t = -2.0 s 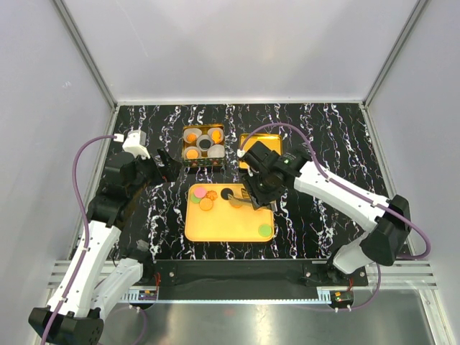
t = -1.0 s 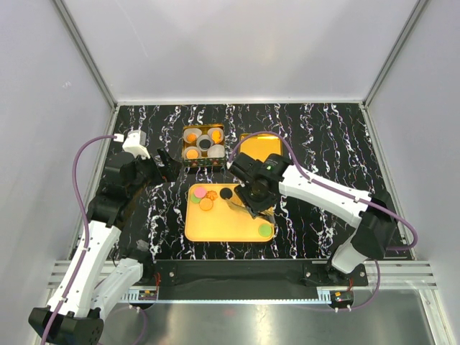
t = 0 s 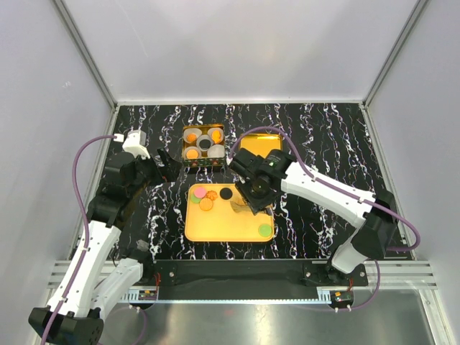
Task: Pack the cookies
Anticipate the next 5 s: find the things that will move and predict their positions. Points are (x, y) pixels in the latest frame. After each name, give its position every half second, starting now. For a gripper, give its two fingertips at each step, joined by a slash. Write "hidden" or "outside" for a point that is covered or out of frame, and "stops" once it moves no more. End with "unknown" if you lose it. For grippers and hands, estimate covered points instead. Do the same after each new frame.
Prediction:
round orange cookie: (237, 203) (228, 182) (216, 150) (215, 149) (216, 149) (216, 149) (217, 150) stops
metal tongs: (251, 208) (248, 188) (230, 161) (226, 158) (227, 158) (227, 158) (227, 158) (234, 152) (274, 137) (300, 156) (313, 165)
robot's right gripper: (255, 212)/(263, 207) (251, 194)/(258, 189) (231, 164)/(238, 160) (229, 160)/(235, 156) (229, 160)/(236, 156) (229, 160)/(237, 156) (228, 161)/(237, 157) (230, 159)/(238, 155) (293, 132)/(303, 133) (307, 155)/(317, 159) (303, 167)/(319, 172)

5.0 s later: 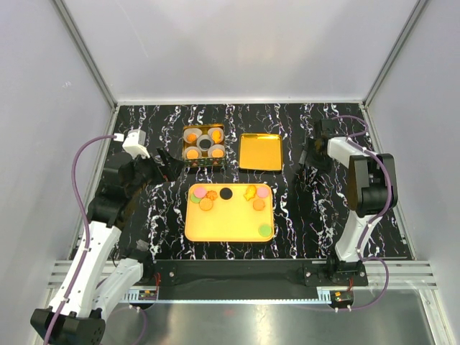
green Christmas tin lid with gold inside: (260, 152) (260, 152) (260, 152) (260, 150) (259, 149) (256, 131) (242, 132) (237, 135) (226, 140) stops
robot's left gripper: (161, 165)/(183, 162) (164, 165)/(186, 162) (191, 157)/(212, 153) (203, 155)/(222, 149) (208, 144)/(227, 138) (207, 135)/(224, 128) (216, 137)/(229, 130) (220, 136)/(221, 136) (208, 142)/(209, 141) stops
robot's right gripper: (303, 167)/(319, 172) (298, 144)/(312, 148) (280, 151)/(287, 153) (280, 152)/(284, 153) (280, 153)/(280, 153) (280, 132)/(280, 132) (265, 136)/(265, 136) (260, 138)/(260, 138) (240, 138)/(254, 135) (219, 173)/(231, 157) (220, 164)/(228, 151)

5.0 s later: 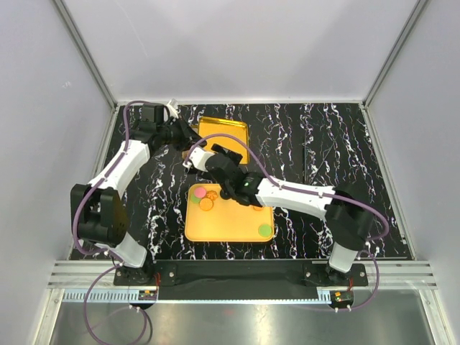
green Christmas tin lid with gold inside: (224, 140) (218, 138) (205, 132) (204, 132) (202, 132) (204, 136) (205, 138) (208, 138) stops
robot's left gripper: (204, 143)/(205, 142) (196, 139)/(209, 130) (156, 89)/(174, 76) (157, 125)/(175, 112) (165, 140)/(183, 128) (176, 141)/(192, 131) (177, 146)/(193, 137) (178, 153)/(195, 144) stops
robot's right gripper: (220, 165)/(228, 150) (222, 154)/(223, 153) (216, 149)/(217, 148) (216, 127)/(216, 128) (210, 131)/(210, 131) (215, 135)/(215, 135) (216, 136)/(216, 137) (218, 136)/(218, 140) (225, 139)/(226, 143) stops

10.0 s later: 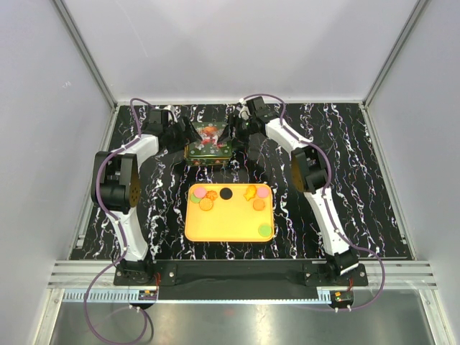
green Christmas tin lid with gold inside: (209, 140) (208, 139) (208, 140) (208, 140) (210, 141) (212, 142) (214, 142) (216, 142) stops
green cookie tin with paper cups: (207, 144) (208, 144) (208, 144) (208, 145) (210, 145) (212, 146) (214, 146) (216, 147) stops
robot's left gripper: (185, 147)/(201, 139) (186, 147)/(202, 139) (186, 147)/(202, 139) (186, 147)/(202, 139) (189, 149)/(203, 141) (192, 151)/(203, 143) (194, 152)/(203, 145) (196, 151)/(204, 145) (201, 149)/(210, 143) (200, 149)/(210, 143) (198, 153)/(213, 144)
robot's right gripper: (218, 143)/(227, 147) (218, 140)/(228, 144) (217, 141)/(228, 144) (217, 143)/(229, 145) (219, 145)/(231, 146) (218, 148)/(233, 148) (220, 149)/(235, 148) (221, 148)/(236, 148) (224, 147)/(241, 146) stops

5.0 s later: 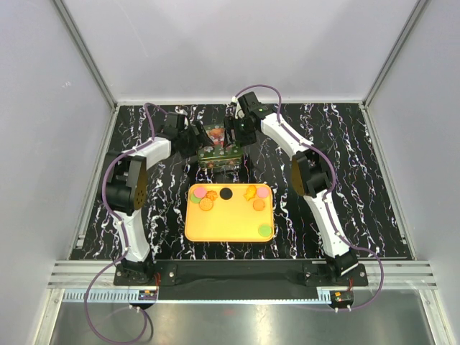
robot's left gripper: (198, 153)/(213, 144) (197, 152)/(207, 146) (194, 148)/(206, 138) (193, 144)/(205, 135) (196, 142)/(204, 135) (193, 140)/(201, 134) (186, 131)/(186, 131) (205, 136)/(205, 136) (210, 149)/(210, 149) (201, 131)/(201, 131) (197, 163)/(197, 163)

